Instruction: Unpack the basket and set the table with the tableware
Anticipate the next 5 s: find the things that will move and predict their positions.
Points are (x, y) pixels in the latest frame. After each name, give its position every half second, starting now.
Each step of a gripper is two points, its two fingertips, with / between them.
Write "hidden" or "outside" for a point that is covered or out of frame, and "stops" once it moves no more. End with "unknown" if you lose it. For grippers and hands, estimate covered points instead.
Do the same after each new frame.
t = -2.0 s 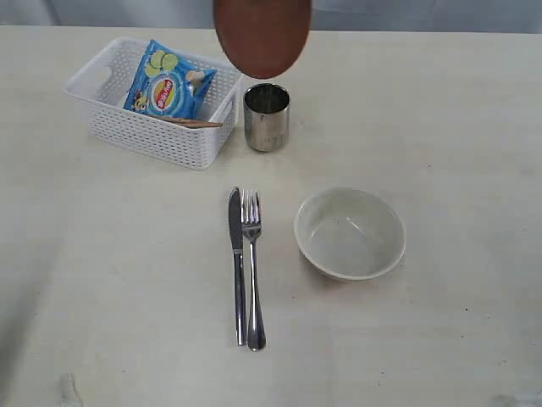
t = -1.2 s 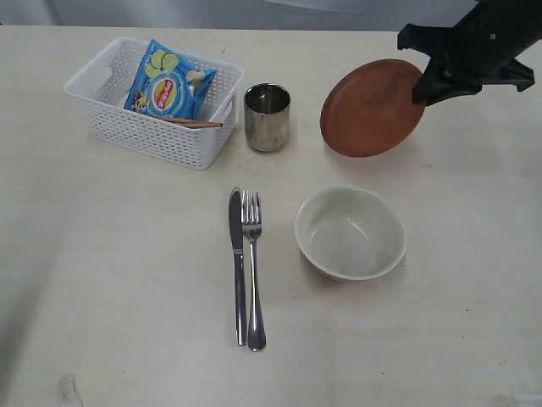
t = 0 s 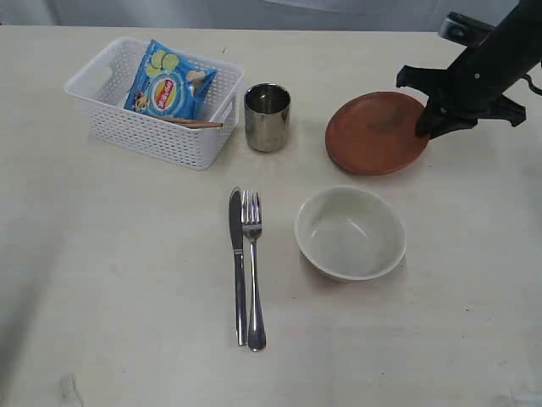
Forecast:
brown round plate: (377, 133) (384, 149) (384, 150) (370, 144) (366, 142) stops
white bowl: (350, 234) (350, 234) (350, 234) (350, 234) (350, 234) (350, 234) (354, 240) (368, 265) (386, 269) stops
robot's right gripper: (416, 133)/(427, 137) (417, 133)/(445, 139) (424, 172)/(453, 180) (397, 146)/(421, 157) (401, 132)/(428, 140) (375, 208)/(407, 206) (377, 235)/(404, 230) (408, 263)/(416, 261) (426, 260)/(433, 257) (409, 259)/(448, 246) (262, 74)/(302, 80)

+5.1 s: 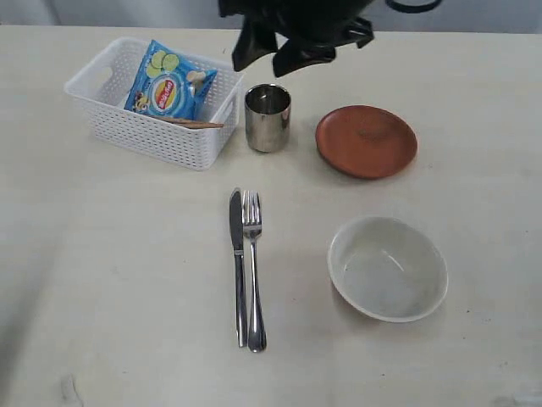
robot's right gripper: (231, 66)/(272, 73) (265, 55)/(265, 55) outside outside outside outside outside outside stops

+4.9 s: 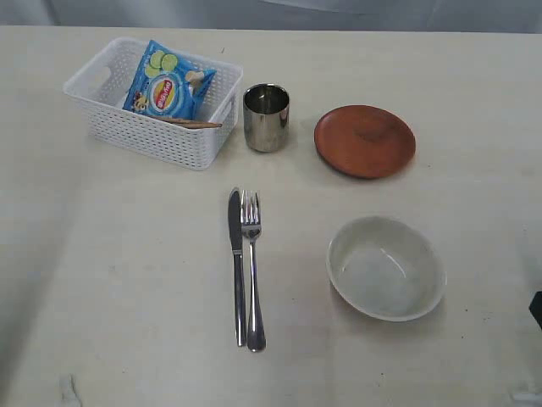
blue chip bag: (166, 85) (166, 85) (166, 85) (169, 88) (178, 95) (176, 94) (177, 90) (177, 92) (184, 98) (189, 97) (182, 68)
wooden chopstick: (163, 118) (163, 118) (163, 118) (163, 118) (163, 118) (163, 118) (163, 118) (163, 118) (163, 118) (170, 117) (175, 113)
robot's left gripper: outside outside (47, 29)/(112, 20) (146, 74)/(193, 72) (177, 85)/(210, 86) (196, 86)/(196, 86) (140, 38)/(176, 38) (125, 82)/(180, 83) (145, 96)/(194, 100) (183, 95)/(184, 95) (171, 43)/(172, 43)

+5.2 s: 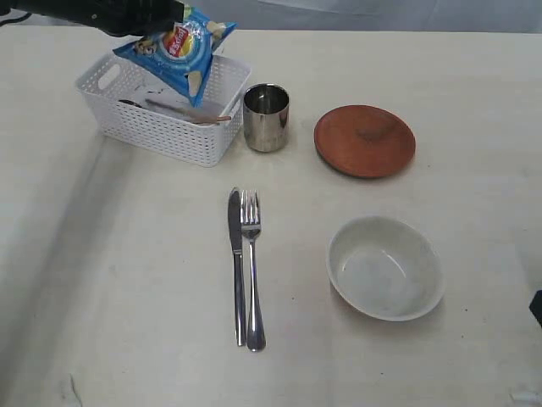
blue chip bag: (177, 49) (192, 44) (283, 45) (406, 84) (384, 116) (371, 135) stops
white plastic basket: (165, 99) (165, 99) (165, 99) (165, 99) (165, 99) (165, 99) (165, 99) (165, 100) (164, 105) (151, 108) (125, 110)
wooden chopstick: (176, 111) (177, 110) (178, 110) (178, 110) (178, 110) (178, 110) (178, 109) (179, 109) (178, 112) (156, 116) (132, 118)
wooden chopstick: (186, 121) (186, 121) (186, 121) (186, 121) (186, 121) (186, 121) (186, 121) (186, 122) (183, 127) (162, 133) (137, 133)
dark wooden spoon: (152, 115) (152, 115) (152, 115) (152, 115) (152, 115) (152, 115) (152, 115) (152, 116) (151, 120) (136, 123) (113, 125)
robot's left gripper: (166, 21)/(166, 21) (166, 10)/(166, 10) (274, 23)/(275, 23) (396, 54)/(397, 54) (372, 99)/(374, 99) (364, 70)/(387, 72) (358, 3)/(358, 3) (191, 47)/(195, 48) (140, 105)/(165, 119) (92, 91)/(118, 110) (26, 93)/(59, 105)

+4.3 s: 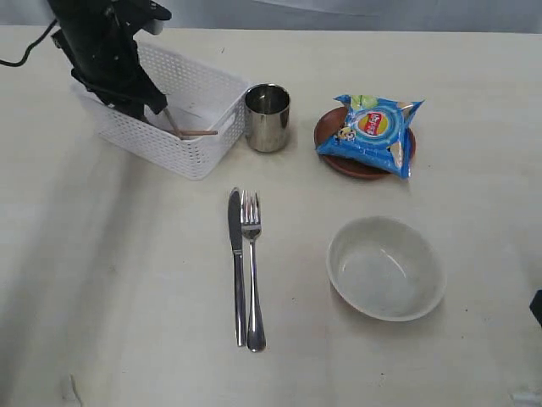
white plastic basket: (163, 107) (137, 109) (112, 111) (117, 116) (151, 111) (164, 107) stops
wooden chopstick: (168, 115) (143, 117) (118, 118) (129, 121) (126, 106) (121, 74) (89, 76) (47, 165) (34, 238) (48, 258) (59, 259)
wooden chopstick: (174, 132) (149, 133) (123, 134) (133, 138) (131, 115) (120, 104) stops
dark wooden spoon: (147, 122) (124, 124) (100, 126) (105, 129) (147, 117) (162, 111) stops
robot's left gripper: (109, 98)/(135, 116) (51, 90)/(80, 106) (69, 109)/(101, 109) (101, 112)/(130, 114) (137, 118)/(143, 118) (133, 74)/(137, 74) (87, 49)/(91, 49) (22, 197)/(27, 197) (34, 249)/(39, 248) (53, 248)/(58, 247) (37, 250)/(74, 243)

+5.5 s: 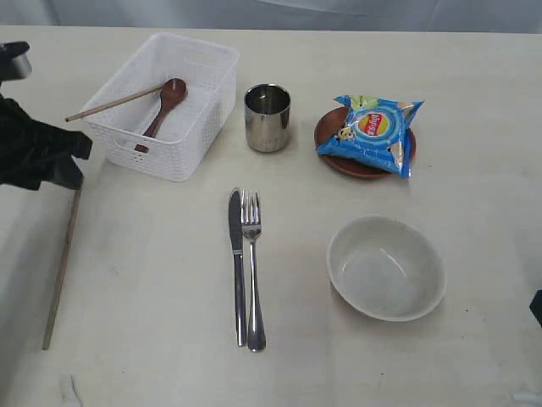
white plastic basket: (164, 107) (164, 107) (164, 107) (163, 108) (157, 111) (151, 108) stops
wooden chopstick: (116, 103) (116, 103) (116, 103) (115, 104) (107, 108) (99, 86) (77, 56) (53, 86) (53, 153) (53, 221) (53, 242)
dark wooden spoon: (163, 110) (163, 110) (163, 110) (161, 111) (156, 115) (151, 111) stops
robot's left gripper: (38, 182)/(77, 181) (45, 66)/(83, 71) (111, 77)/(137, 98) (83, 100)/(110, 121) (58, 104)/(86, 121) (70, 97)/(72, 98) (37, 31)/(40, 32) outside outside (22, 288)/(24, 287) (42, 275)/(44, 275)

